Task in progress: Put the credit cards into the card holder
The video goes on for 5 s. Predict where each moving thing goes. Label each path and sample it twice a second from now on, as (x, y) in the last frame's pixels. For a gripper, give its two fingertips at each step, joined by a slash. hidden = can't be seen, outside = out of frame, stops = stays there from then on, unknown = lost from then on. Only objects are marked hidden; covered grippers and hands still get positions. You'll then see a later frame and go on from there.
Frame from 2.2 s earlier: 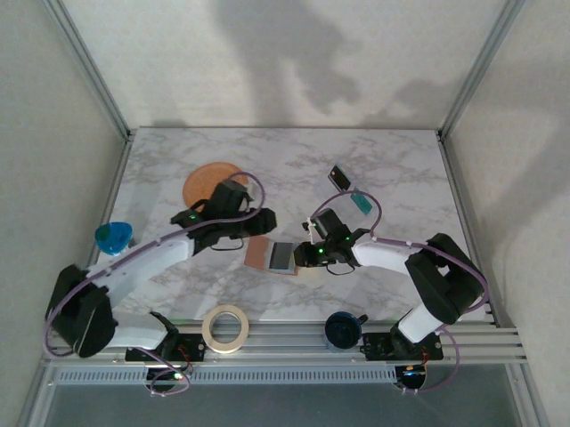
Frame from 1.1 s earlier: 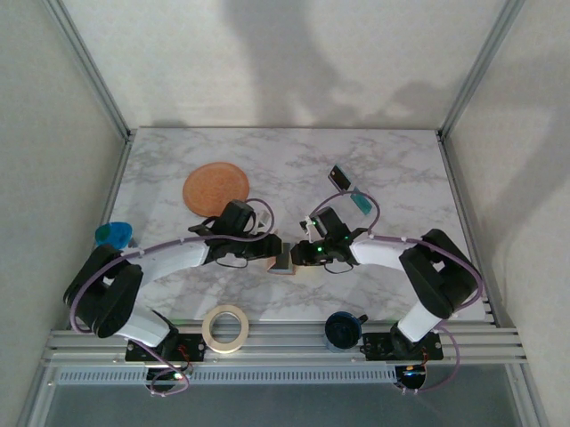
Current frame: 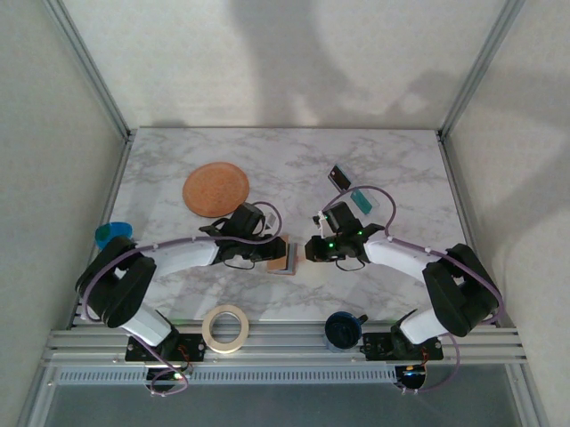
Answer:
robot's left gripper: (277, 253)/(285, 251) (273, 258)/(279, 257) (276, 257)/(281, 256) (276, 257)/(281, 256) (259, 249)/(270, 246) (253, 247)/(266, 242) (250, 251)/(260, 248) (248, 253)/(258, 250) (248, 255)/(256, 252) (248, 255)/(257, 251) (229, 242)/(236, 237)
robot's right gripper: (307, 254)/(310, 254) (308, 256)/(309, 256) (297, 254)/(297, 254) (291, 254)/(291, 254) (290, 238)/(290, 238) (290, 241)/(290, 241) (304, 249)/(317, 248) (294, 251)/(306, 252) (291, 253)/(302, 255) (279, 250)/(288, 253) (261, 247)/(271, 249)

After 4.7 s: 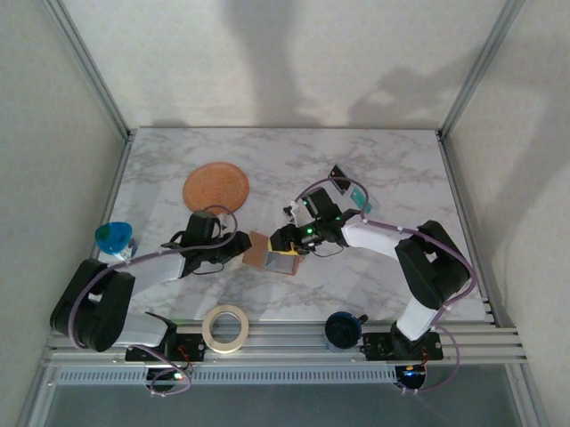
robot's left gripper: (241, 249)/(250, 243) (230, 243)/(237, 238) (243, 252)/(250, 248) (249, 255)/(250, 254) (249, 256)/(249, 256) (253, 256)/(253, 256) (241, 255)/(249, 249) (228, 244)/(238, 237) (242, 239)/(254, 234) stops
robot's right gripper: (269, 249)/(279, 251) (256, 248)/(267, 250) (279, 254)/(295, 256) (279, 257)/(294, 260) (278, 256)/(291, 260) (267, 250)/(280, 253) (254, 248)/(267, 251) (279, 212)/(307, 208) (354, 200)/(378, 194) (364, 208)/(387, 196) (368, 199)/(384, 189)

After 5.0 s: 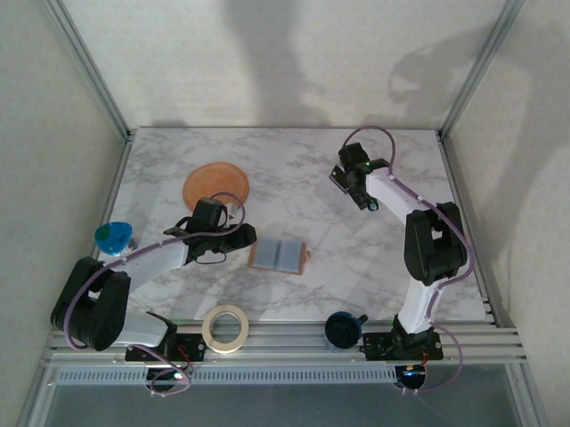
teal credit card: (365, 198) (366, 199) (365, 199) (365, 199) hidden hidden hidden hidden (289, 241) (285, 251) (286, 254)
black credit card: (340, 179) (341, 180) (341, 180) (342, 179) (345, 178) (348, 176) hidden (354, 173) stops
clear acrylic card stand: (349, 196) (350, 196) (350, 196) (351, 195) (354, 194) (357, 192) (360, 191) stops
robot's left gripper: (242, 241)/(255, 236) (241, 242)/(253, 237) (241, 242)/(253, 238) (241, 243)/(253, 239) (242, 239)/(254, 235) (242, 239)/(254, 235) (242, 239)/(254, 236) (243, 247)/(255, 243) (247, 252)/(256, 249) (250, 255)/(256, 252) (251, 256)/(257, 254)
robot's right gripper: (368, 199)/(384, 189) (374, 194)/(381, 189) (373, 194)/(378, 191) (369, 199)/(380, 192) (376, 200)/(381, 196) (377, 198)/(380, 196) (375, 197)/(375, 197) (335, 212)/(335, 212) (292, 249)/(292, 249) (291, 258)/(291, 258) (294, 259)/(294, 259)

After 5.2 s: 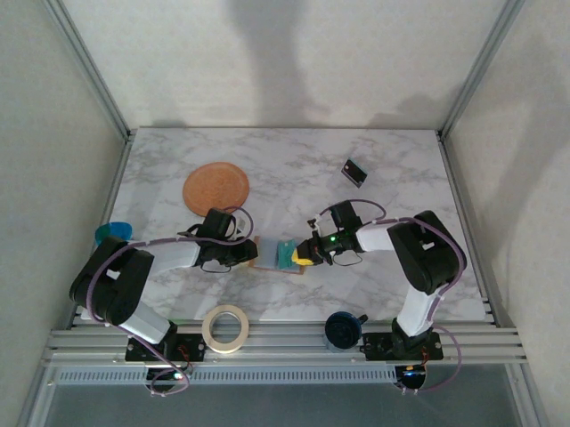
teal credit card: (286, 254) (284, 253) (283, 251) (281, 250) (280, 253) (275, 253) stops
robot's right gripper: (293, 260)/(293, 260) (292, 261)/(292, 261) (290, 257)/(290, 257) (284, 255)/(284, 255) (286, 259)/(286, 259) (280, 259)/(280, 259) (279, 257)/(283, 260) (284, 261)/(284, 261) (278, 262)/(278, 263) (289, 255)/(300, 256) (306, 259)/(316, 258)

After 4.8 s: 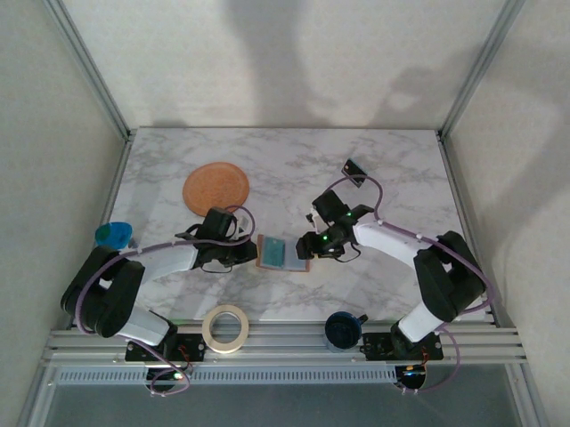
robot's left gripper: (257, 254)/(257, 254) (256, 255)/(256, 255) (280, 244)/(285, 243) (284, 253)/(289, 252) (285, 255)/(287, 255) (268, 245)/(272, 244) (272, 257)/(276, 256) (275, 256)/(278, 255) (273, 256)/(279, 255) (270, 249)/(278, 247) (271, 249)/(280, 247)
robot's right gripper: (301, 256)/(316, 256) (313, 258)/(313, 258) (298, 258)/(298, 258) (305, 256)/(310, 256) (308, 251)/(308, 251) (304, 250)/(304, 250) (291, 239)/(292, 239) (295, 242)/(300, 242) (299, 235)/(301, 234) (297, 236)/(304, 235) (300, 236)/(306, 235)

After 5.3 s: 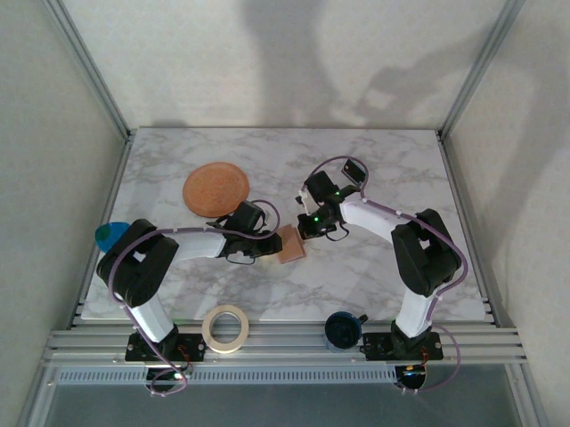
robot's left gripper: (272, 249)/(280, 247) (275, 248)/(280, 247) (275, 247)/(280, 246) (276, 247)/(279, 246) (276, 247)/(279, 246) (276, 247)/(278, 246) (272, 247)/(273, 247) (266, 248)/(267, 248) (266, 249)/(267, 248) (265, 248)/(266, 247) (244, 223)/(245, 223)
robot's right gripper: (303, 235)/(303, 235) (293, 240)/(295, 239) (290, 242)/(294, 241) (292, 240)/(292, 240) (291, 240)/(291, 240) (291, 240)/(291, 240) (288, 241)/(288, 241) (282, 243)/(282, 243) (282, 246)/(282, 246) (280, 247)/(280, 247) (278, 249)/(280, 248)

